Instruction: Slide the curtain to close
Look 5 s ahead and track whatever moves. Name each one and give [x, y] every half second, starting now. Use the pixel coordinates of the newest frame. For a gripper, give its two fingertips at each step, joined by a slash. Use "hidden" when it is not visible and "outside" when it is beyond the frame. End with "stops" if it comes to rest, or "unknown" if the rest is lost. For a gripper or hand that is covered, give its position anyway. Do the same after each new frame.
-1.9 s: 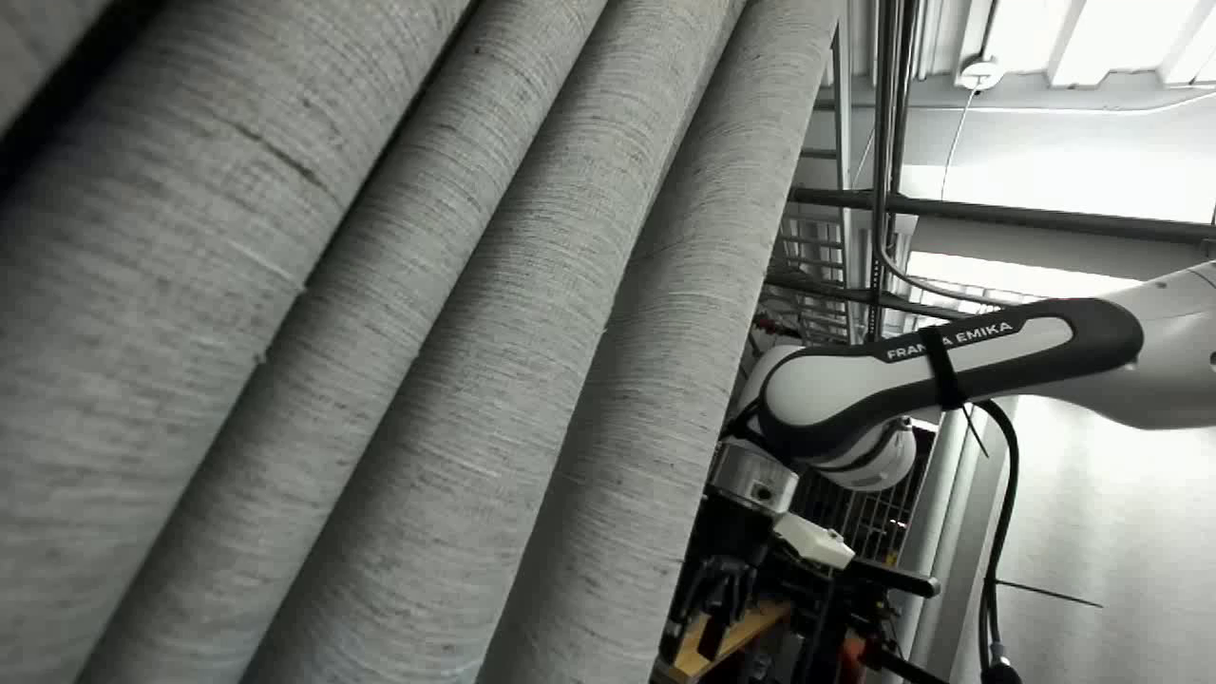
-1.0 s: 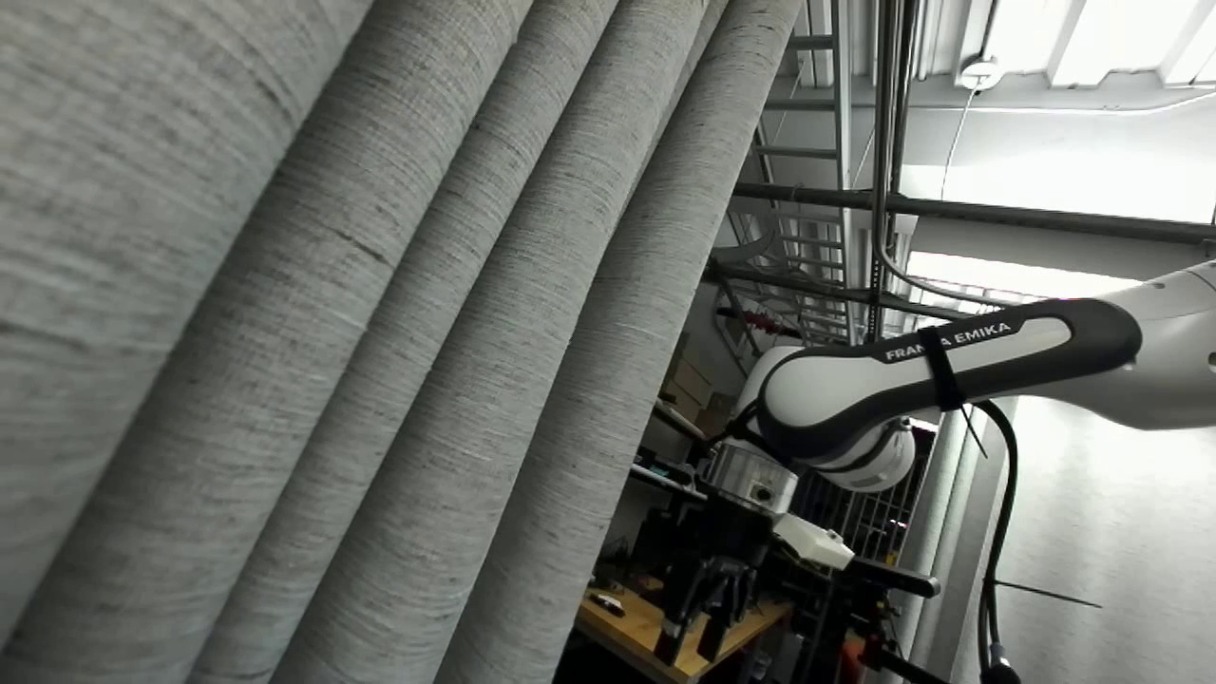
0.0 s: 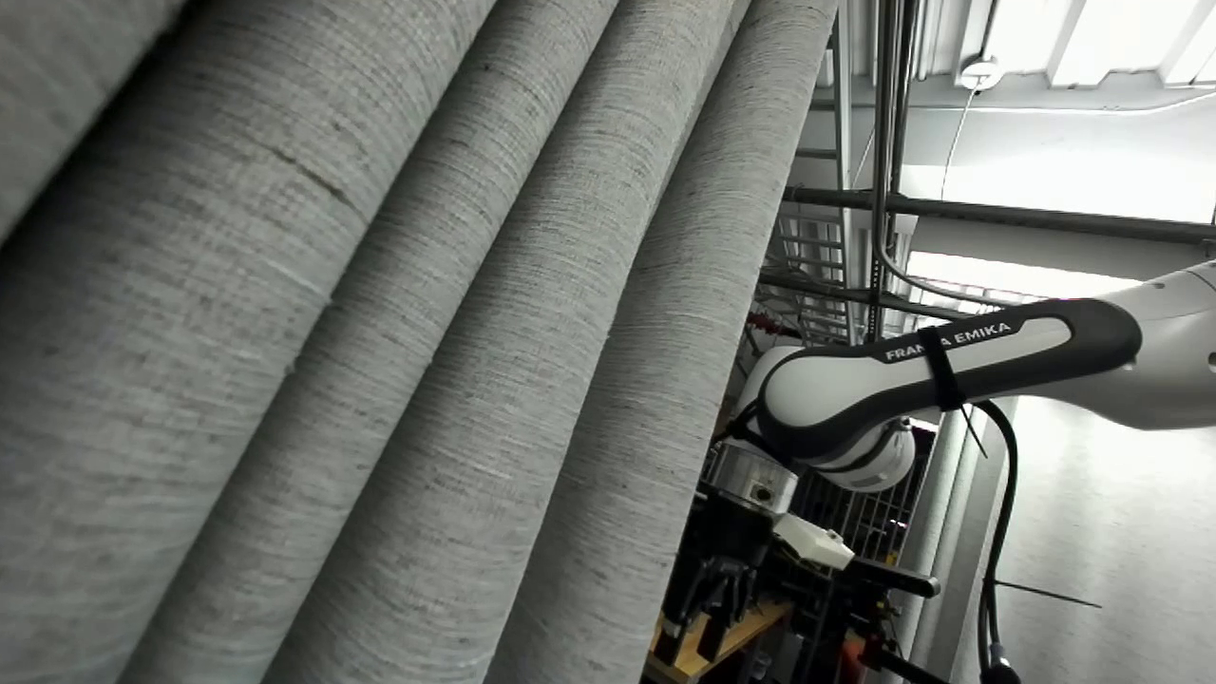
gray fabric curtain: [372, 327] [381, 328] [372, 327] [353, 323] [344, 321] [358, 324] [372, 326] [375, 327] [363, 325] [353, 323] [353, 323]
gripper: [706, 657]/[666, 661] [706, 657]/[666, 661] [706, 657]/[666, 661] [706, 657]/[666, 661] [706, 657]/[666, 661] [698, 656]/[661, 664] [669, 648]/[639, 669] [633, 623]/[608, 651] [606, 613]/[586, 647] [587, 614]/[579, 652] [584, 613]/[582, 655]

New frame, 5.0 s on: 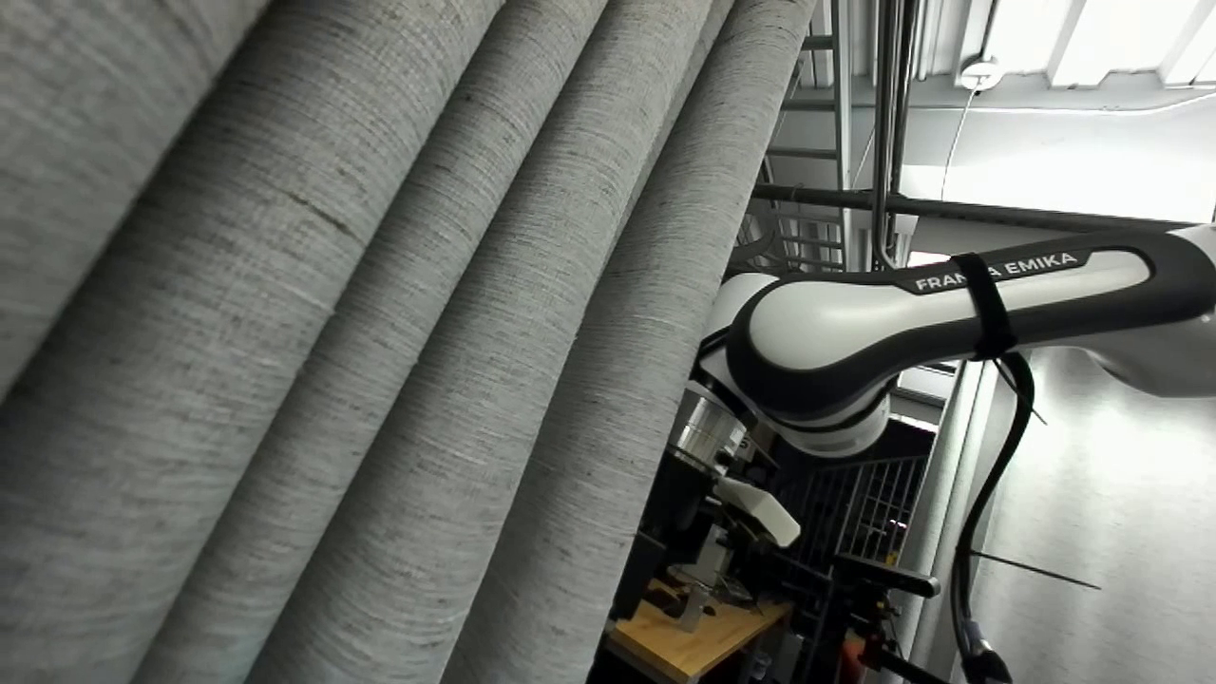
gray fabric curtain: [353, 323] [363, 325] [361, 325] [347, 323] [336, 320] [330, 318] [324, 318] [326, 317] stops
gripper: [584, 613]/[582, 655] [566, 619]/[561, 658] [510, 588]/[490, 603] [479, 566]/[452, 571] [457, 581]/[431, 583] [462, 524]/[421, 526] [465, 460]/[416, 456] [499, 384]/[451, 370] [530, 338]/[488, 317] [542, 300]/[502, 278] [554, 260]/[515, 234]

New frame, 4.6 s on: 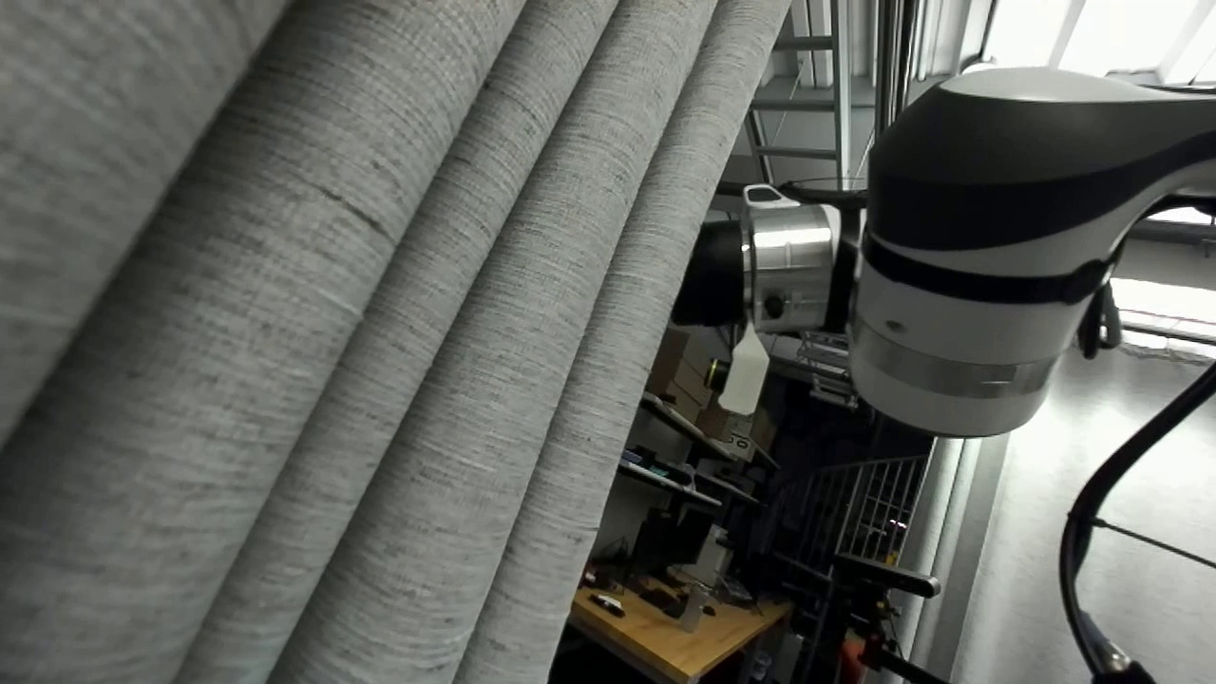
gray fabric curtain: [338, 321] [334, 320] [329, 319] [337, 320] [352, 323] [373, 325] [408, 331] [441, 336] [446, 337] [432, 334] [428, 332]
gripper: [543, 291]/[504, 268] [556, 255]/[517, 229] [537, 236]/[514, 221] [536, 244]/[535, 243] [589, 283]/[588, 283] [689, 347]/[689, 347] [787, 365]/[786, 364] [855, 436]/[854, 436] [862, 436]/[861, 435] [802, 431]/[802, 430] [817, 434]/[817, 433]

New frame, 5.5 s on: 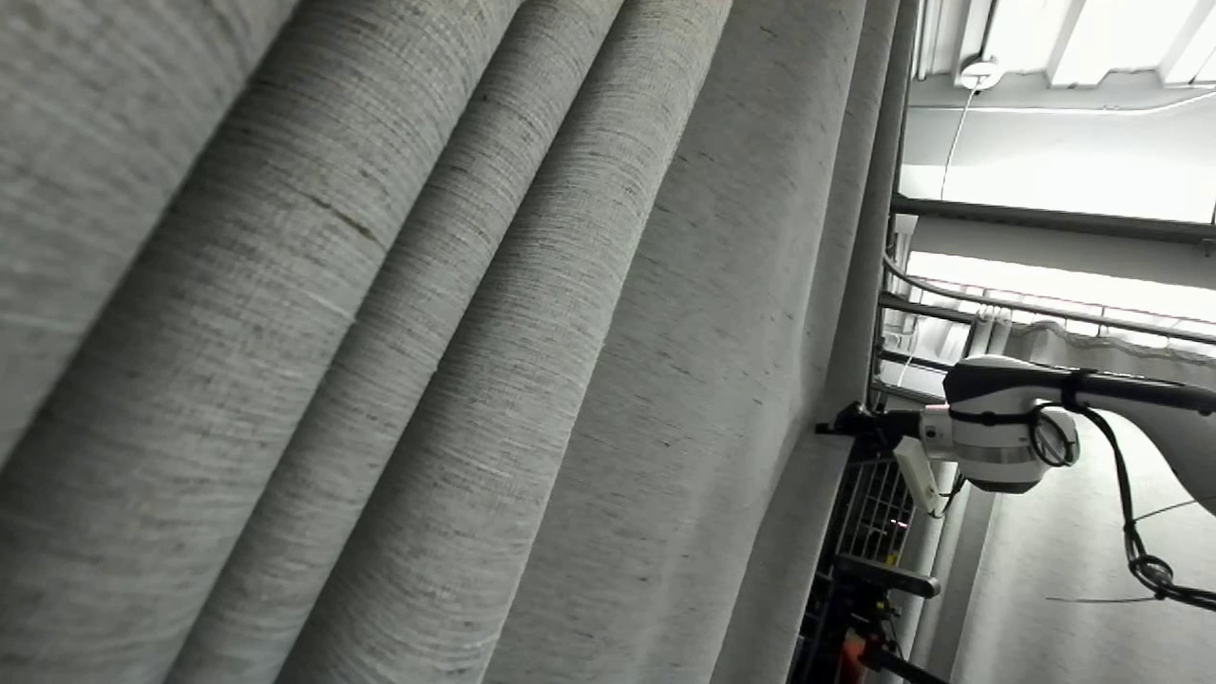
gray fabric curtain: [431, 334] [415, 331] [408, 328] [403, 327] stops
gripper: [819, 433]/[819, 432] [773, 425]/[773, 425] [742, 420]/[742, 419] [732, 417]/[732, 416] [731, 419]/[730, 416] [736, 445]/[731, 423] [739, 453]/[730, 420] [736, 457]/[721, 425] [742, 477]/[722, 446] [752, 491]/[730, 463] [758, 498]/[740, 471]

